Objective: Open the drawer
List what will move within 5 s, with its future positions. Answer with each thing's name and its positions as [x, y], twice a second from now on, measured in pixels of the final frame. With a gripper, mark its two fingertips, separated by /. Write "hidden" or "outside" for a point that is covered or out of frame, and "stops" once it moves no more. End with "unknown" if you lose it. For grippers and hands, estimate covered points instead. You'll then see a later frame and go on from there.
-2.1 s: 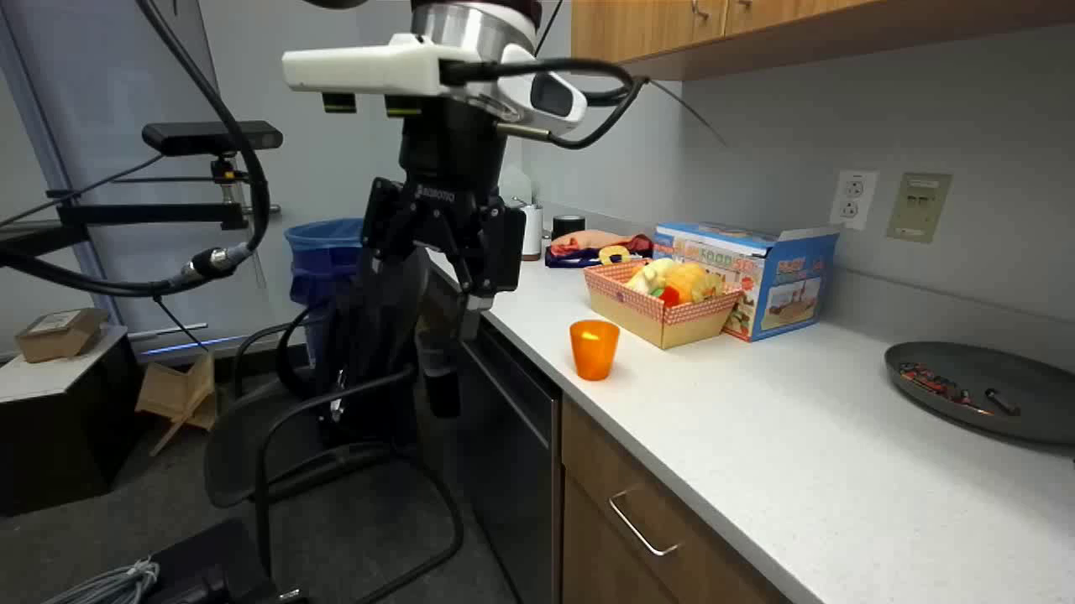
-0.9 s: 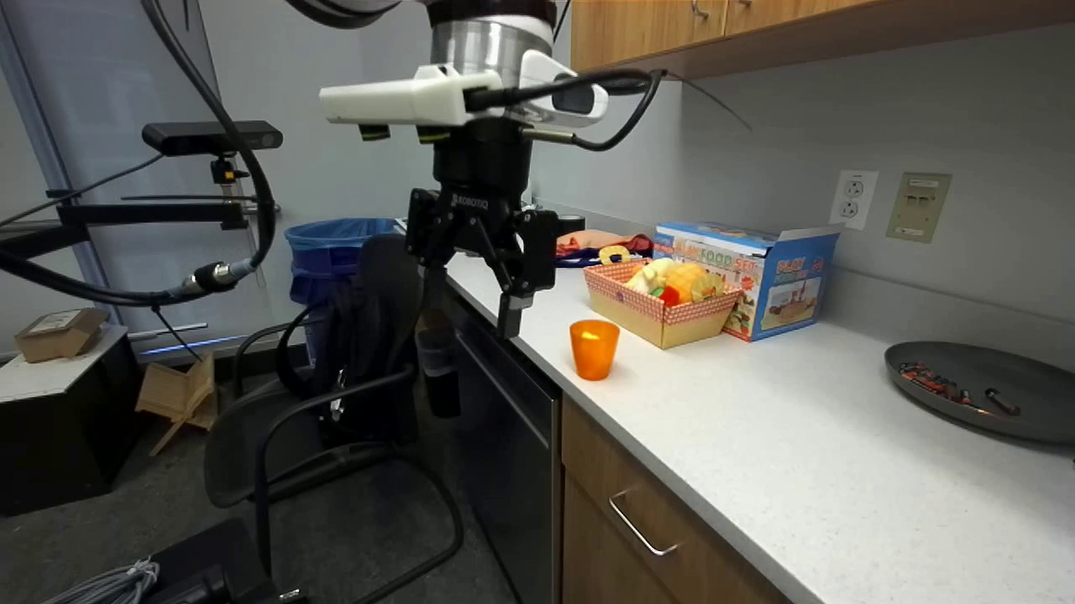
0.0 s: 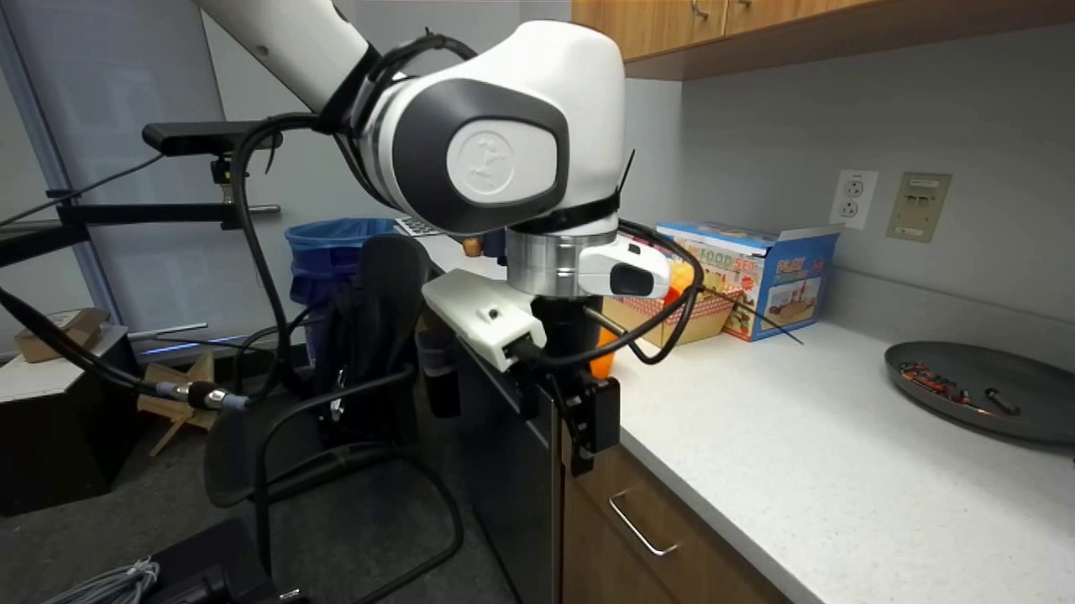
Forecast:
gripper: [581, 468]/[532, 420] [587, 500]/[543, 444] [587, 503]/[544, 446] [585, 554]/[556, 487] [609, 563]/[595, 492] [633, 580]/[627, 506] outside/[628, 531] [632, 596]/[633, 523] [626, 599]/[631, 525] [623, 600]/[629, 526] outside/[614, 534]

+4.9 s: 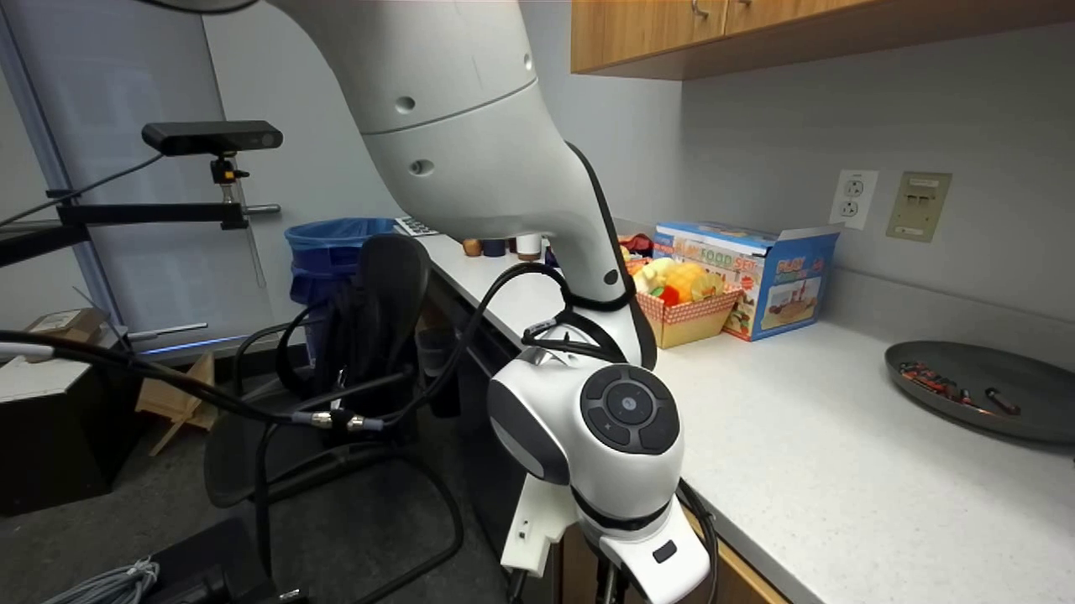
wooden drawer with metal handle: [650, 520] [637, 525] [618, 528] stops
gripper: outside/[618, 531] outside/[586, 549] outside outside outside outside outside outside [537, 565]/[505, 501] [553, 513]/[519, 456] [565, 496]/[528, 443]

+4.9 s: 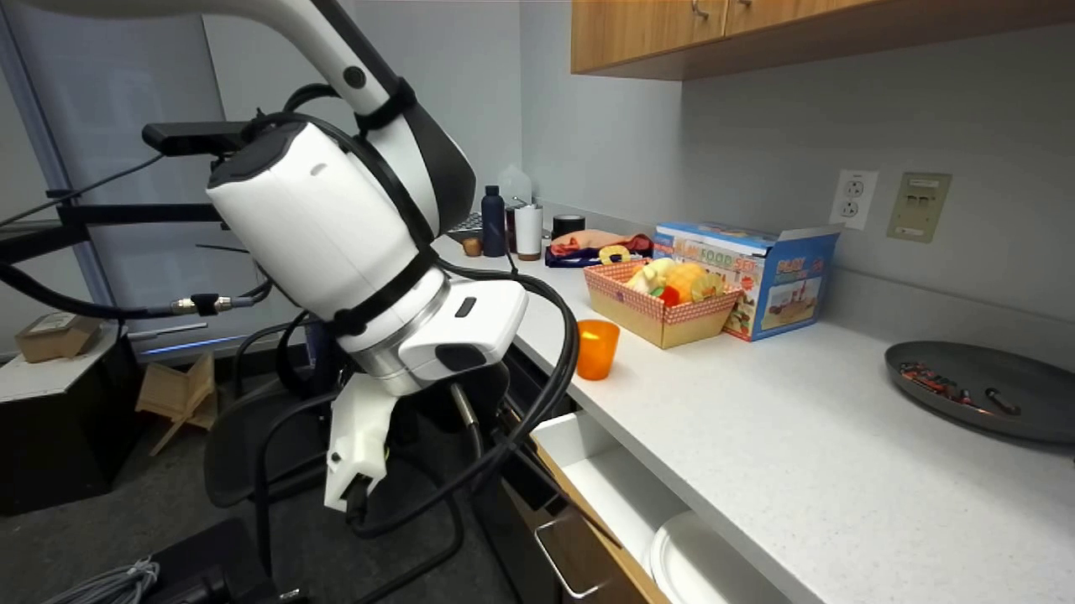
wooden drawer with metal handle: [618, 528] [618, 528] [618, 528] [618, 528] [612, 528] [596, 529] [569, 530] stops
gripper: [560, 503]/[524, 449] [598, 459]/[555, 417] [604, 484]/[563, 442] [603, 504]/[564, 462] [609, 523]/[570, 478] [573, 564]/[537, 514] [503, 578]/[469, 527] [538, 512]/[499, 470] [558, 466]/[519, 429] stops

